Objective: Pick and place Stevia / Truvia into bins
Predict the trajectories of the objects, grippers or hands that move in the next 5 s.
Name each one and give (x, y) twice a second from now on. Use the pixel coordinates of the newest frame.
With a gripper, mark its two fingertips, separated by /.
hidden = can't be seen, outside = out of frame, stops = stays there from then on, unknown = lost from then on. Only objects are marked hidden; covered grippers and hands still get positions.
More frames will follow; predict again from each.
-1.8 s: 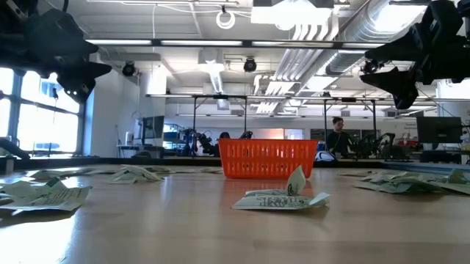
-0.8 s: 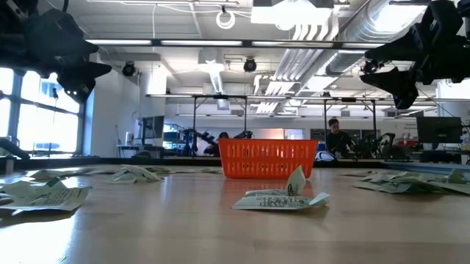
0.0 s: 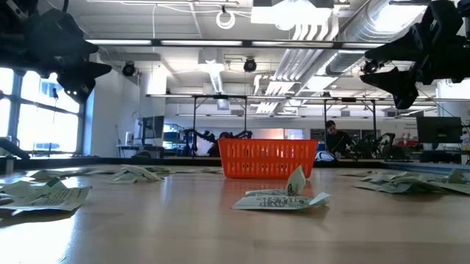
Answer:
robot's left gripper: (109, 67)/(95, 46) (109, 67)/(95, 46) (109, 67)/(95, 46) (109, 67)/(95, 47) (110, 55)/(101, 28) (123, 67)/(121, 44) (120, 85)/(124, 67) stops
robot's right gripper: (366, 58)/(360, 78) (366, 58)/(360, 78) (366, 58)/(360, 78) (366, 58)/(360, 78) (366, 58)/(360, 78) (363, 46)/(365, 69) (372, 48)/(374, 71) (364, 57)/(367, 79) (354, 114)/(375, 124) (357, 158)/(376, 160) (357, 179)/(369, 176)

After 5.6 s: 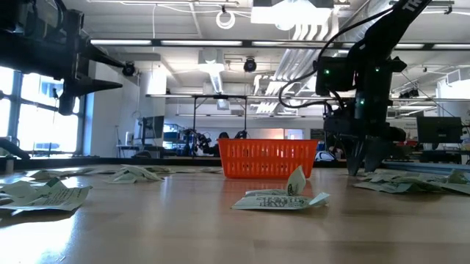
pale green sweetener packet: (212, 171) (212, 171) (212, 171) (212, 171) (212, 171) (212, 171) (212, 171) (212, 170) (211, 170) (210, 157) hidden
robot's left gripper: (123, 85)/(126, 65) (123, 85)/(126, 66) (123, 85)/(126, 66) (123, 84)/(126, 64) (125, 83)/(128, 63) (178, 94)/(184, 86) (220, 132)/(216, 129) (215, 167)/(211, 168) (215, 174)/(212, 175) (209, 169)/(209, 169) (241, 115)/(241, 115)
robot's right gripper: (358, 179)/(372, 177) (363, 179)/(366, 178) (293, 122)/(294, 122) (249, 130)/(256, 136) (257, 97)/(266, 102) (308, 125)/(309, 127) (328, 114)/(331, 114) (328, 122)/(331, 124) (326, 121)/(331, 124) (323, 120)/(330, 123) (324, 111)/(333, 114)

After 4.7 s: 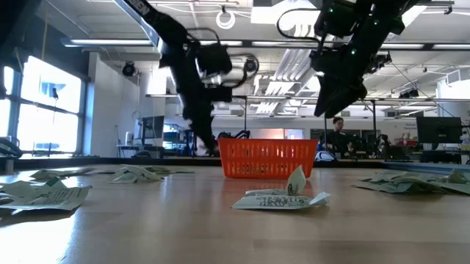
robot's left gripper: (217, 145)/(217, 146) (249, 112)/(249, 112) (257, 141)/(256, 140) (255, 145)/(254, 143) (225, 122)/(227, 120) (186, 140)/(188, 139) (189, 159)/(189, 160) (188, 158)/(187, 158) (188, 158)/(187, 158) (190, 157)/(190, 157) (194, 155)/(193, 155)
robot's right gripper: (315, 115)/(324, 118) (337, 115)/(346, 118) (354, 116)/(362, 120) (356, 114)/(362, 118) (336, 115)/(341, 118) (341, 140)/(337, 139) (328, 144)/(327, 144) (315, 139)/(313, 139) stops

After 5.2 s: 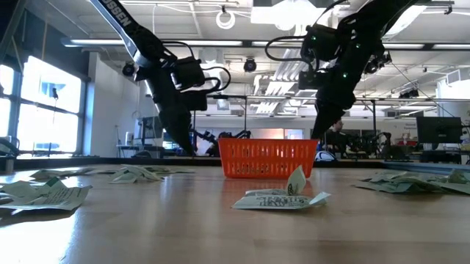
pale green sweetener packet: (178, 171) (178, 171) (178, 171) (178, 171) (178, 171) (177, 170) (177, 170) (178, 170) (170, 170) (163, 170) (164, 169)
robot's left gripper: (195, 155)/(194, 154) (184, 160)/(189, 157) (175, 164)/(175, 165) (180, 163)/(181, 162) (190, 163)/(186, 161) (189, 174)/(184, 174) (186, 178)/(182, 178) (190, 179)/(187, 180) (186, 170)/(183, 173) (176, 165)/(173, 168) (172, 169)/(169, 173)
robot's right gripper: (313, 139)/(313, 138) (322, 142)/(324, 142) (332, 144)/(331, 146) (325, 143)/(325, 143) stops

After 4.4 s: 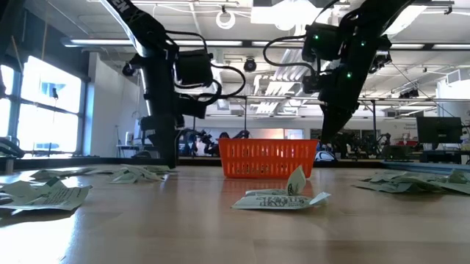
pale green sweetener packet: (163, 170) (164, 169) (165, 168) (180, 155) (209, 129) (239, 106) hidden hidden hidden hidden hidden
pale green sweetener packet: (134, 169) (134, 169) (134, 169) (134, 169) (134, 169) (134, 169) (134, 169) (134, 169) (134, 169) (159, 149) (199, 116)
robot's left gripper: (177, 165)/(175, 169) (172, 169)/(169, 173) (174, 170)/(173, 172) (179, 166)/(179, 166) (223, 125)/(223, 125) (263, 120)/(263, 119) (229, 125)/(232, 121) (145, 147)/(156, 147) (128, 165)/(150, 167) (124, 175)/(137, 175) (185, 133)/(185, 133)
robot's right gripper: (322, 143)/(325, 141) (322, 143)/(325, 141) (322, 143)/(325, 141) (323, 143)/(327, 142) (340, 134)/(340, 130) (362, 132)/(359, 128) (353, 126)/(355, 124) (330, 126)/(339, 125) (328, 136)/(341, 135) (327, 148)/(337, 146) (317, 124)/(328, 122)

